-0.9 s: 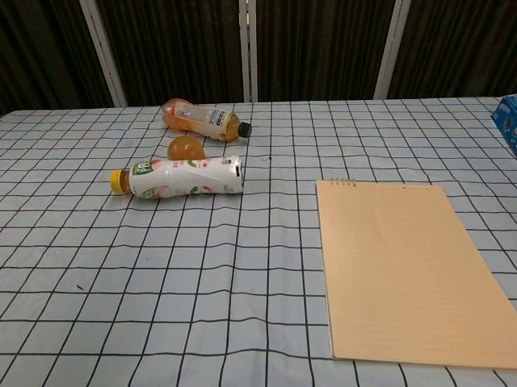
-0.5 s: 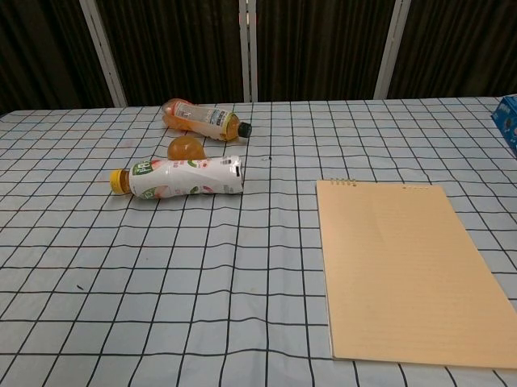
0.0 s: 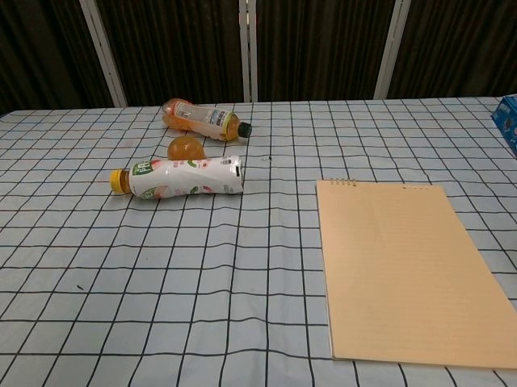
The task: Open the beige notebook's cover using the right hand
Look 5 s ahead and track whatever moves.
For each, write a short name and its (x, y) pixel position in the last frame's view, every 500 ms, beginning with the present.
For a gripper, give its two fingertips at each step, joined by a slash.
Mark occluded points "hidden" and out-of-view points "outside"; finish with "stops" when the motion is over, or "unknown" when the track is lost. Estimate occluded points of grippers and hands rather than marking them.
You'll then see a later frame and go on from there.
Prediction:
beige spiral notebook: (410, 276) (410, 276) (410, 276) (410, 276) (410, 274) (397, 260) (381, 242) (372, 232) (373, 258) (424, 306) (456, 343)
orange-tipped robot gripper: outside (486, 250)/(515, 355) (460, 257)/(515, 363) (449, 263)/(515, 369) (450, 265)/(514, 367) (441, 264)/(495, 338) (421, 235)/(468, 295) (392, 209)/(431, 256) (408, 185)/(431, 204) (482, 206)/(501, 232) (515, 242)/(515, 270)

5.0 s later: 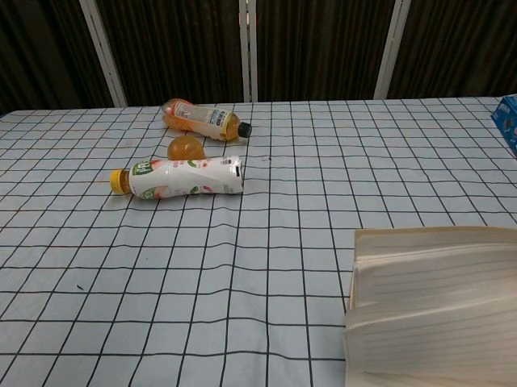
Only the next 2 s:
beige spiral notebook: (456, 343) (457, 277) (459, 240) (452, 250) (452, 250)
orange-tipped robot gripper: (515, 242)/(515, 270) (515, 138)/(515, 162) (511, 79)/(512, 107) (487, 89)/(496, 132) (494, 79)/(501, 129)

